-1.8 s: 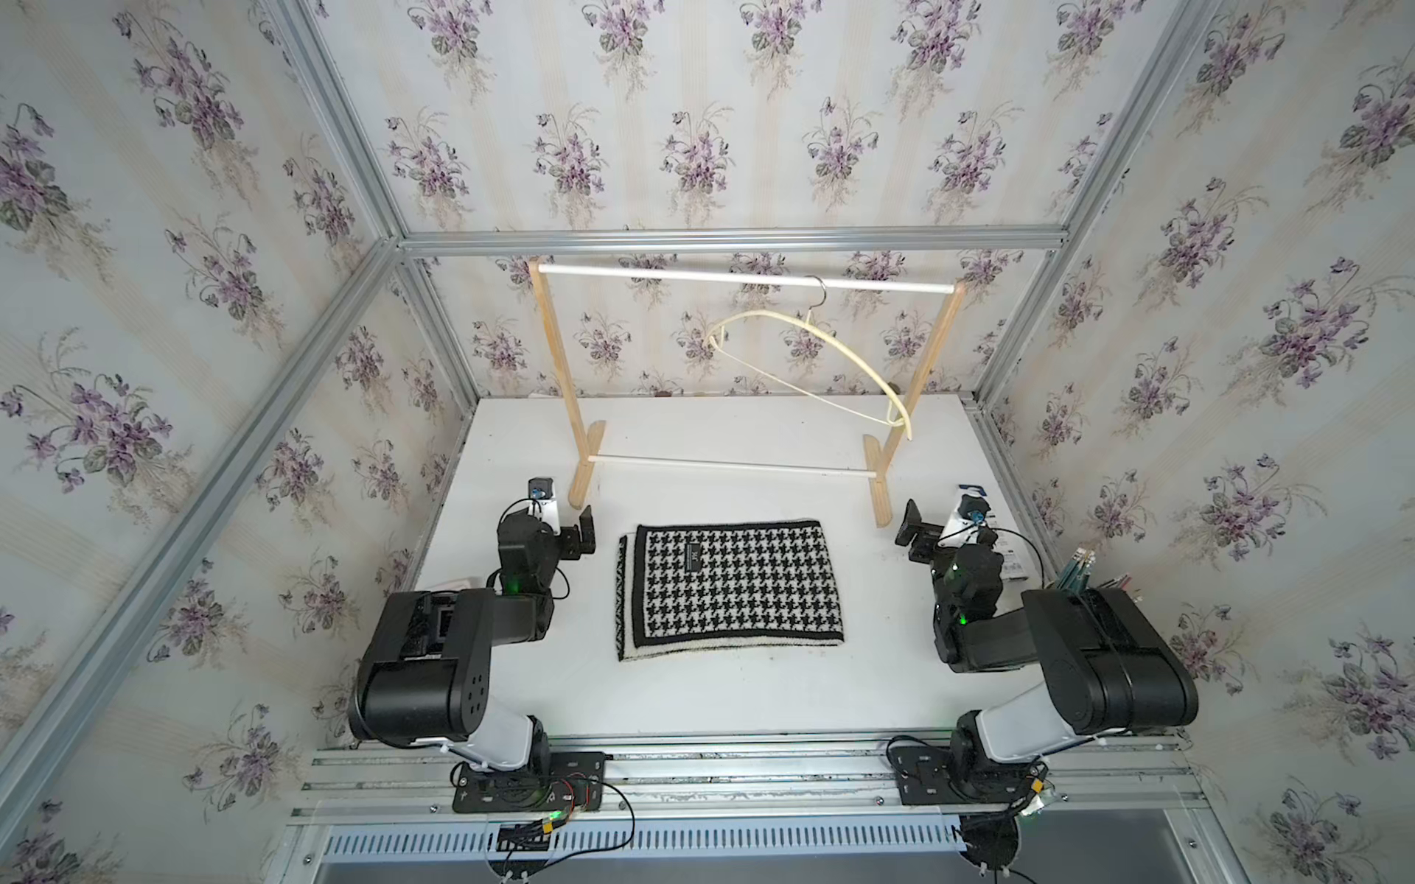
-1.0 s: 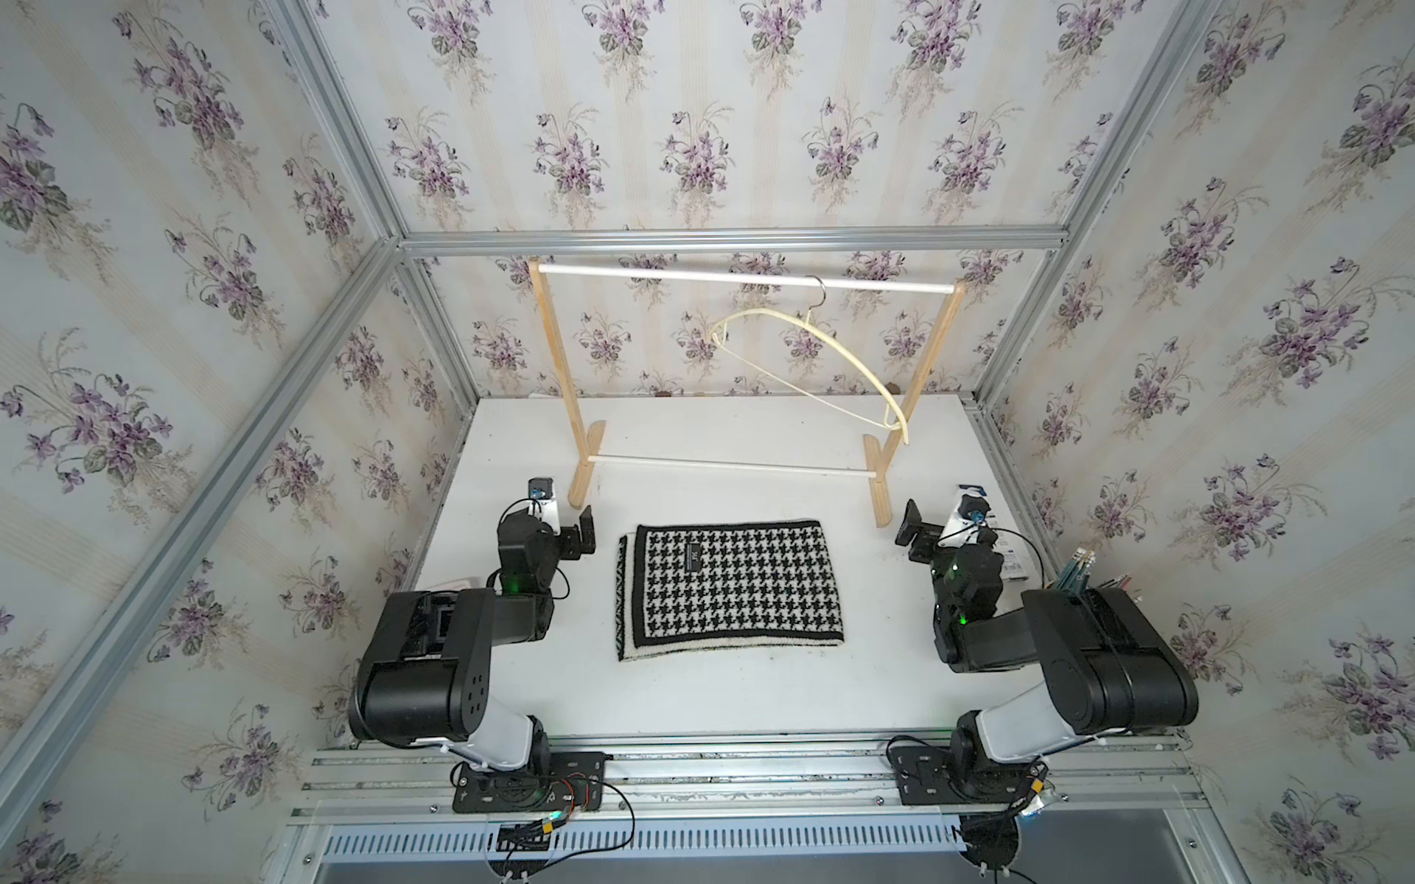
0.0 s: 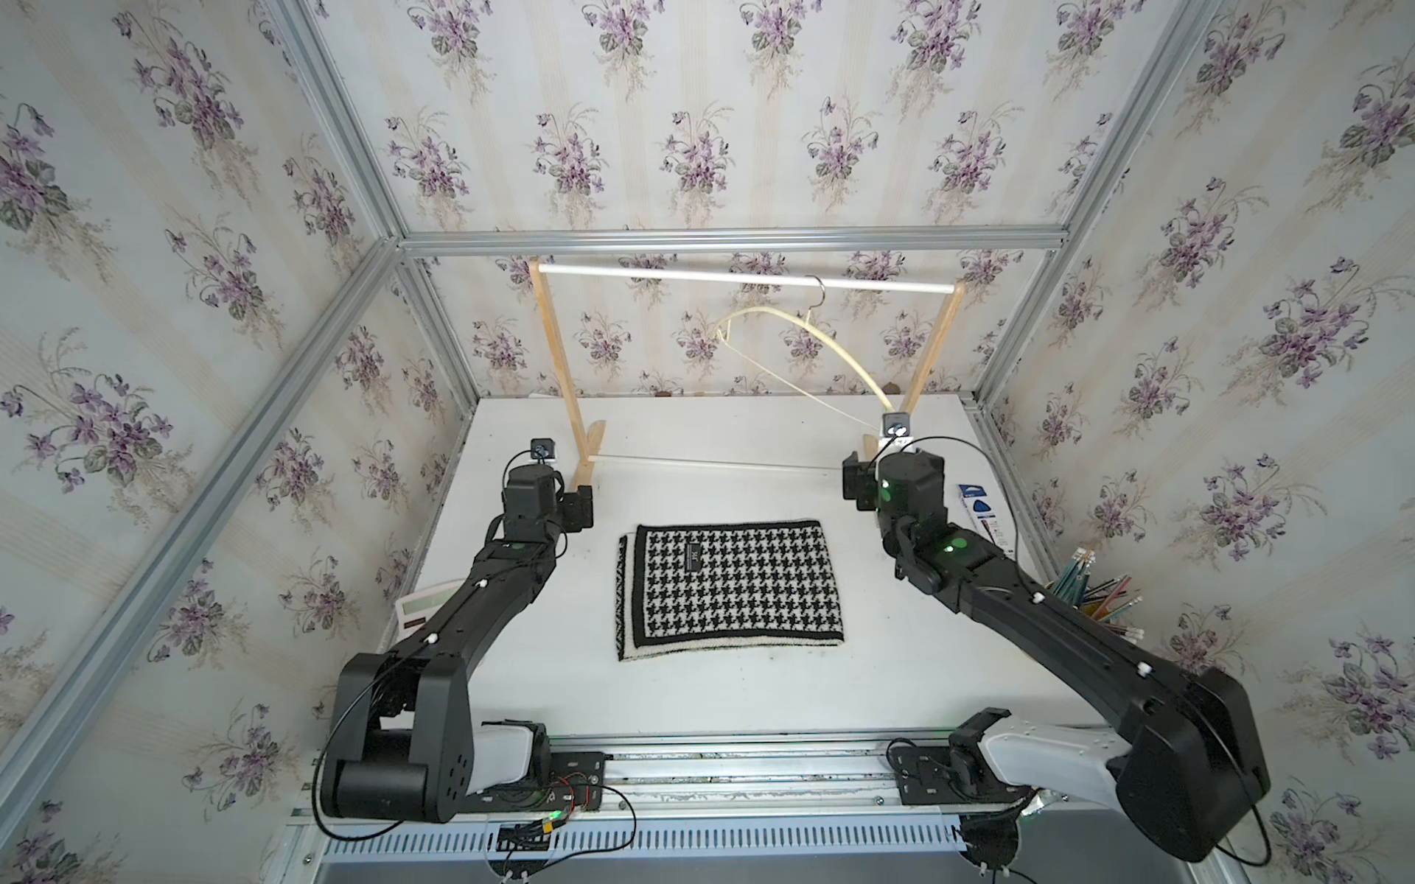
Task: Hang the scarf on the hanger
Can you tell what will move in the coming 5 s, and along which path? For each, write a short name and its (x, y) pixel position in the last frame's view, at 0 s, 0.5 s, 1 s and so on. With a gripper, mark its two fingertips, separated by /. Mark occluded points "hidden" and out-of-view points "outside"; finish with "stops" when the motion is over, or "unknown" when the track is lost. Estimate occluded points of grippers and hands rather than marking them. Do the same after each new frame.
robot's left gripper: (533, 491)/(583, 490) (572, 481)/(624, 486) (583, 491)/(634, 497) stops
robot's right gripper: (857, 454)/(917, 452) (842, 390)/(908, 377) (834, 363)/(892, 339) (826, 381)/(877, 358) (818, 389)/(860, 369) (821, 380)/(855, 364) (821, 382)/(848, 369) (824, 379)/(843, 370) (821, 376)/(832, 370) (824, 373)/(831, 370) (831, 354)/(838, 351)

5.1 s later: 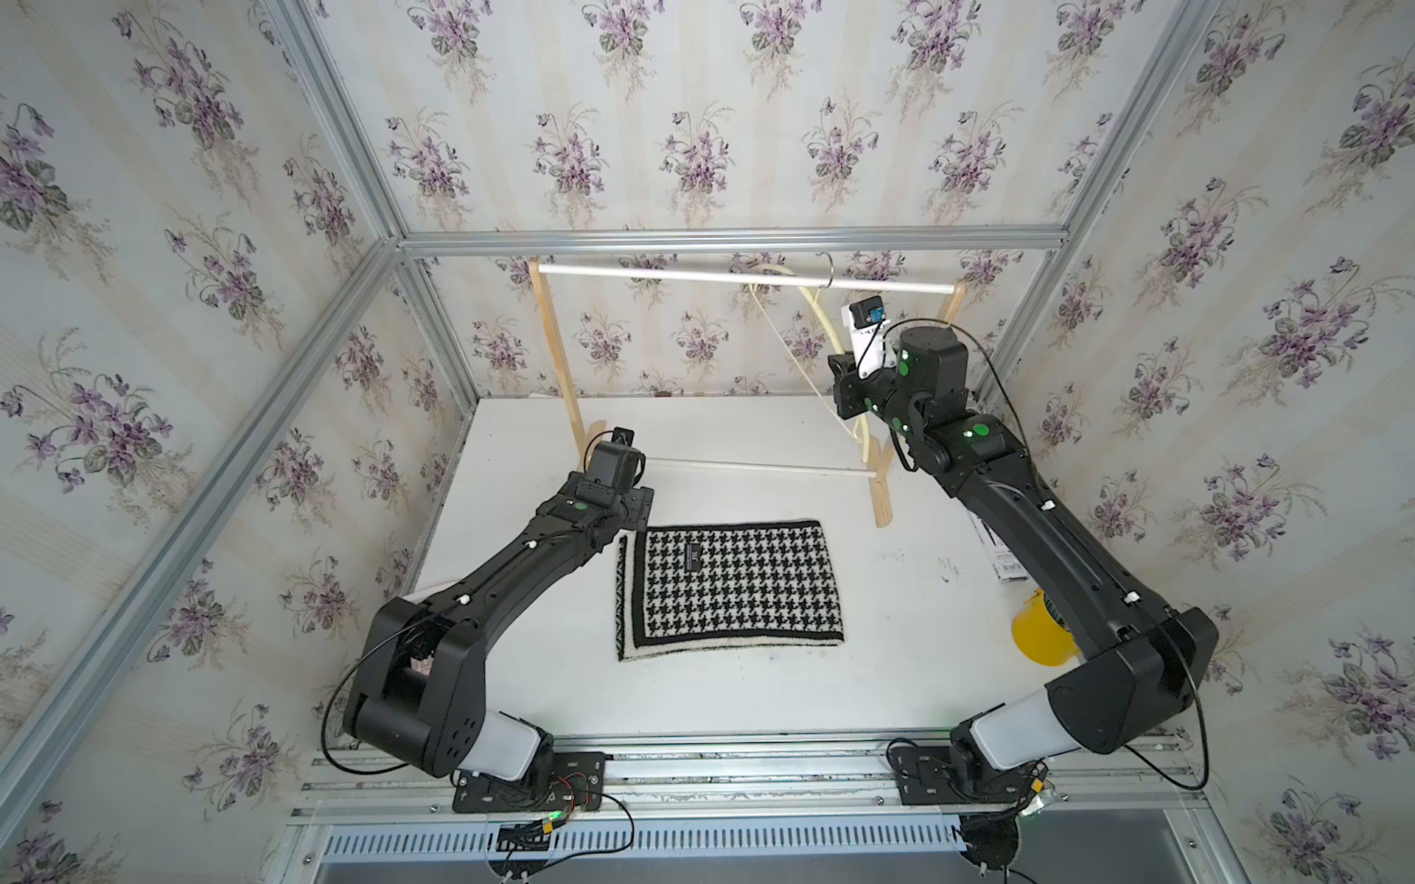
cream plastic hanger: (823, 347) (792, 420) (756, 468) (734, 493) (736, 489) (733, 488) (712, 487) (697, 488) stops
robot's left gripper: (588, 487)/(637, 498) (596, 471)/(648, 478) (629, 479)/(677, 478) (656, 477)/(692, 464) (674, 454)/(702, 435) (669, 462)/(698, 441) (680, 467)/(712, 446) (679, 460)/(709, 439) stops
robot's right gripper: (830, 360)/(837, 357) (801, 432)/(808, 429) (763, 495)/(769, 490) (750, 510)/(757, 505) (746, 505)/(752, 500) (739, 499)/(746, 495) (722, 494)/(728, 490) (709, 500)/(716, 495) stops

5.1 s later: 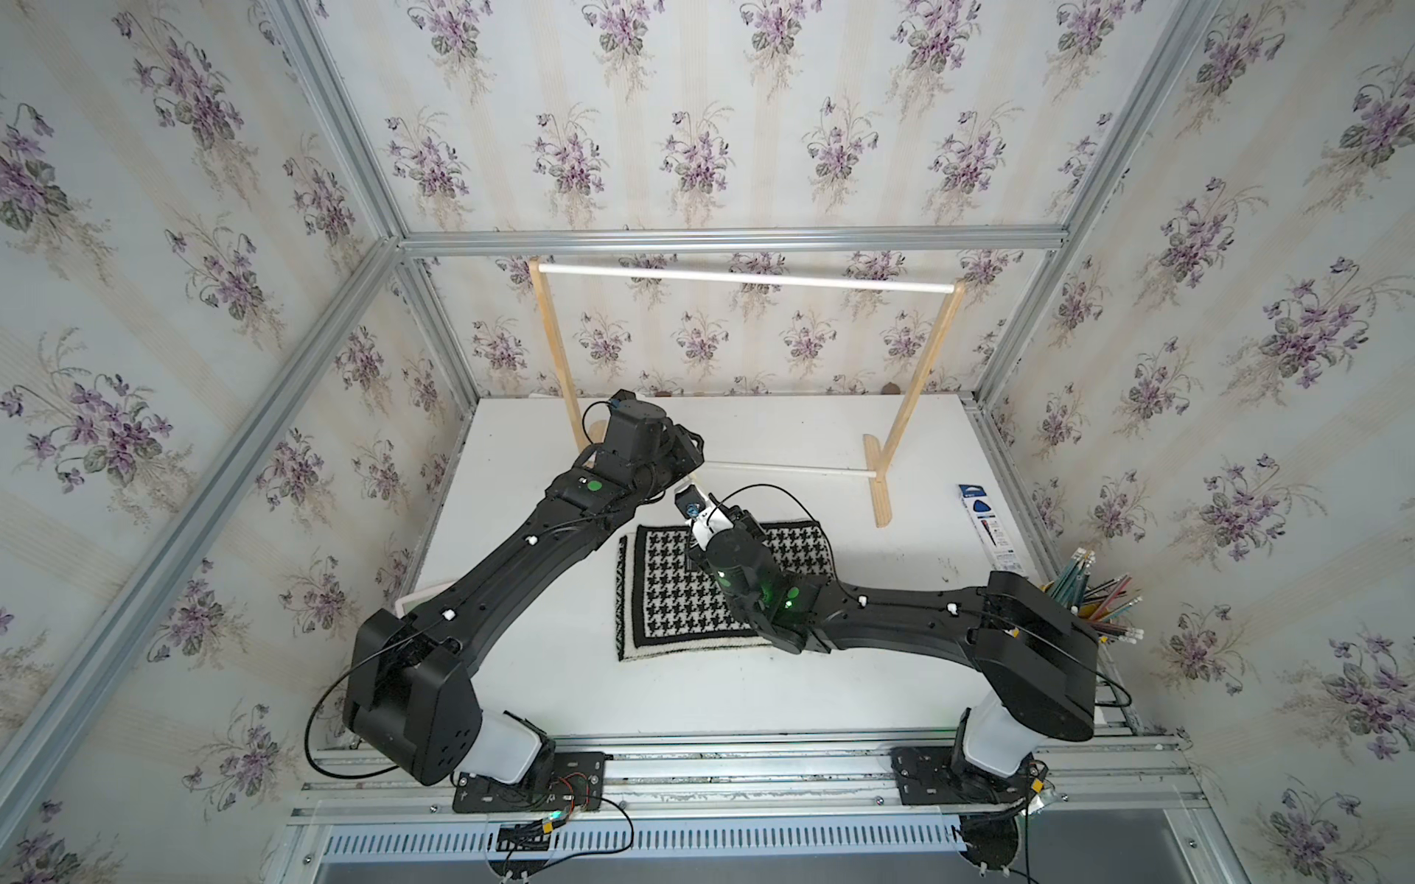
robot's right gripper: (702, 501)/(709, 497) (700, 504)/(706, 500) (695, 507)/(702, 503) (675, 502)/(683, 499) (676, 503)/(684, 500) (654, 519)/(693, 499) (679, 547)/(732, 515) (730, 563)/(780, 536) (760, 547)/(809, 531) (700, 564)/(734, 539) (656, 551)/(689, 528)

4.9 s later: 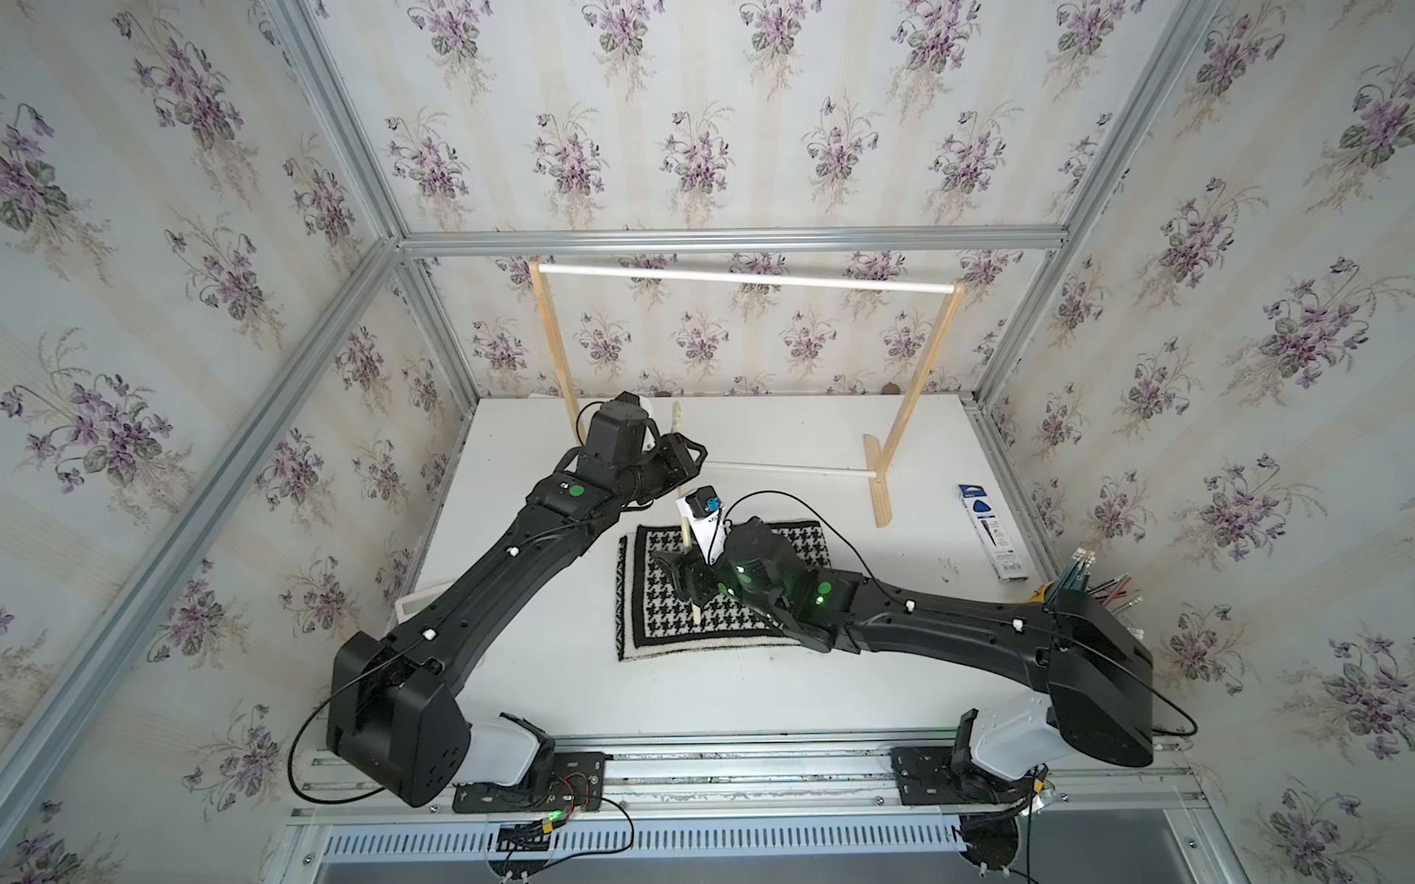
cream plastic hanger: (681, 499) (674, 499) (679, 493) (677, 489) (676, 485) (674, 482) stops
robot's left gripper: (685, 462)/(704, 450) (679, 462)/(699, 450) (675, 463)/(695, 452) (668, 450)/(698, 435) (665, 450)/(688, 442) (660, 456)/(687, 447) (636, 447)/(671, 436) (628, 454)/(663, 441) (637, 461)/(672, 451) (648, 454)/(673, 446) (662, 448)/(667, 446)
robot's right gripper: (655, 554)/(688, 530) (666, 540)/(695, 524) (681, 524)/(687, 521) (677, 525)/(683, 522) (675, 527)/(681, 524) (677, 533)/(683, 530) (660, 518)/(666, 515) (672, 527)/(678, 524) (669, 517)/(675, 514) stops

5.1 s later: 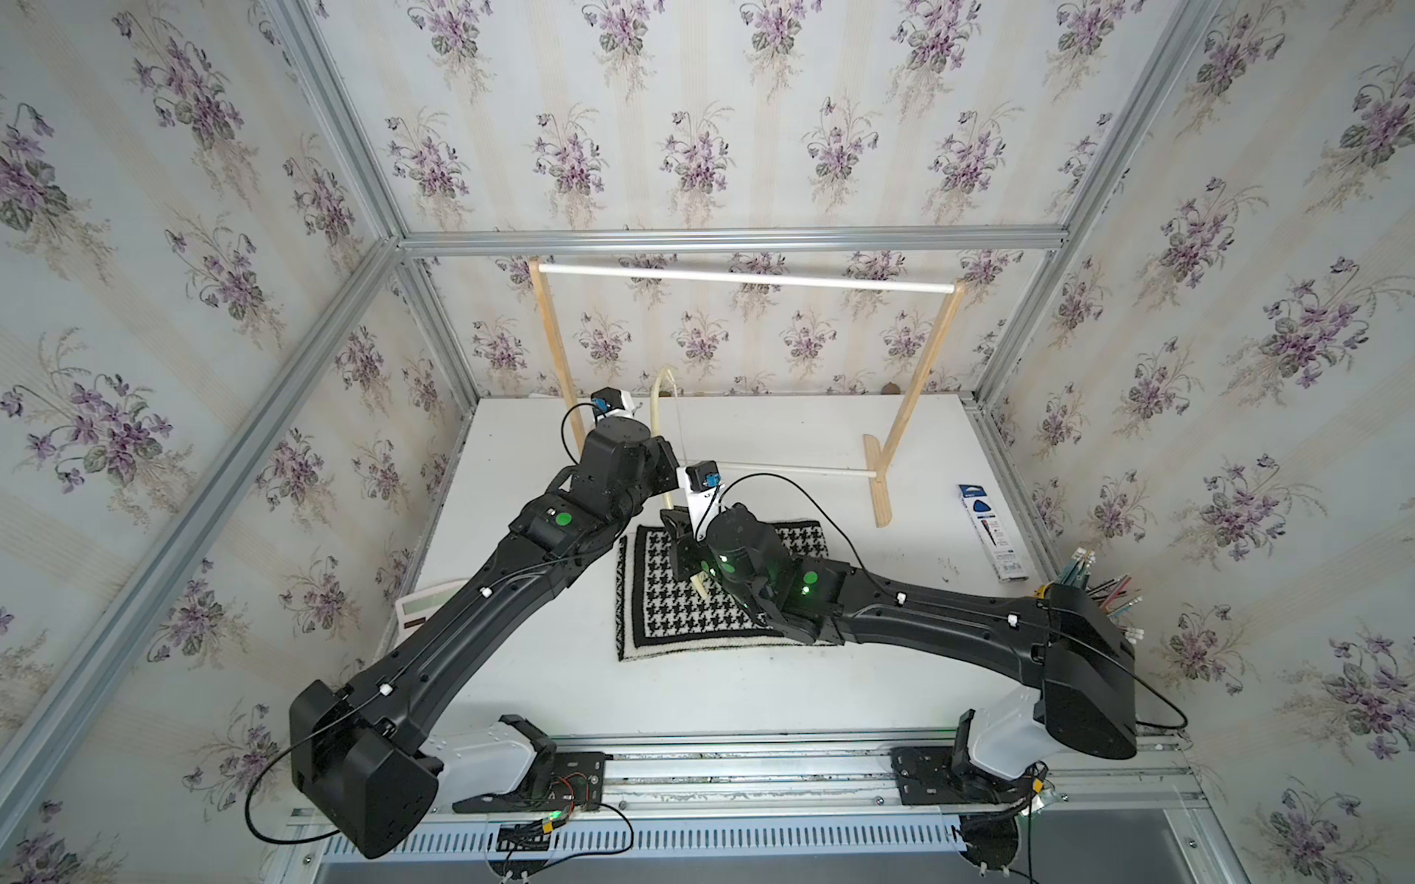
cream plastic hanger: (672, 471) (668, 484) (671, 498) (687, 549) (703, 564) (719, 568) stops
robot's left gripper: (662, 448)/(668, 446) (662, 454)/(669, 452) (671, 460)/(677, 459) (678, 508)/(684, 506) (704, 543)/(711, 541) (711, 538)/(717, 537) stops
robot's right gripper: (661, 515)/(668, 512) (667, 544)/(704, 525) (784, 543)/(824, 542) (818, 555)/(851, 566) (815, 553)/(847, 564) (814, 551)/(847, 561) (813, 556)/(847, 565) (813, 559)/(847, 568) (813, 565)/(847, 575) stops

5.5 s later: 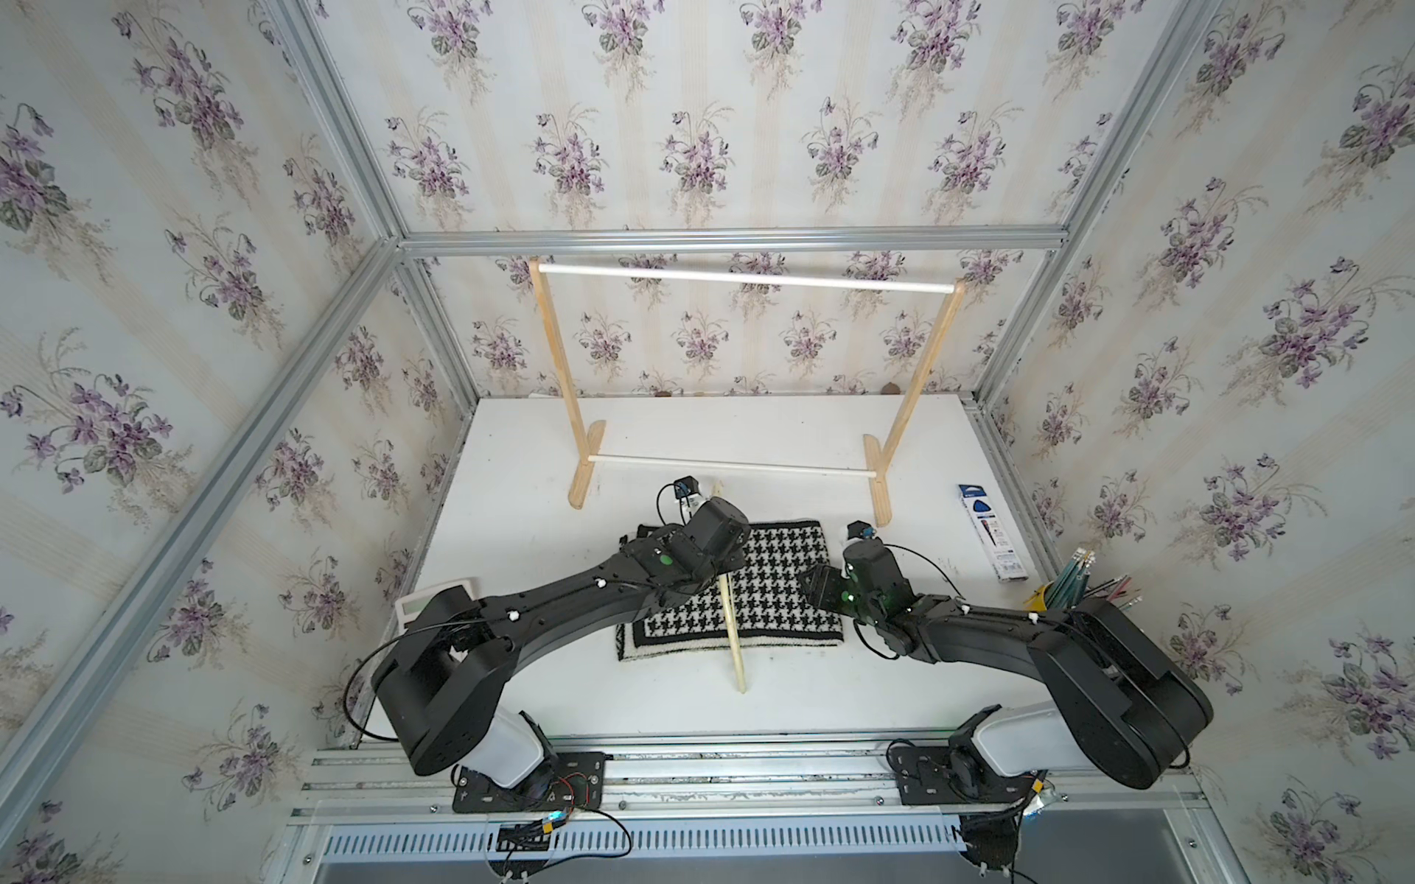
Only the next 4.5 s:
black and white houndstooth scarf: (727, 588) (721, 587) (715, 586) (708, 585) (701, 582) stops
robot's right gripper: (801, 580)/(826, 587) (811, 589)/(818, 591) (786, 575)/(788, 575) (743, 568)/(744, 568) (712, 558)/(713, 558) (688, 561)/(689, 561) (688, 558)/(699, 558) (707, 566)/(727, 564) (707, 561)/(728, 558) (737, 567)/(738, 566)

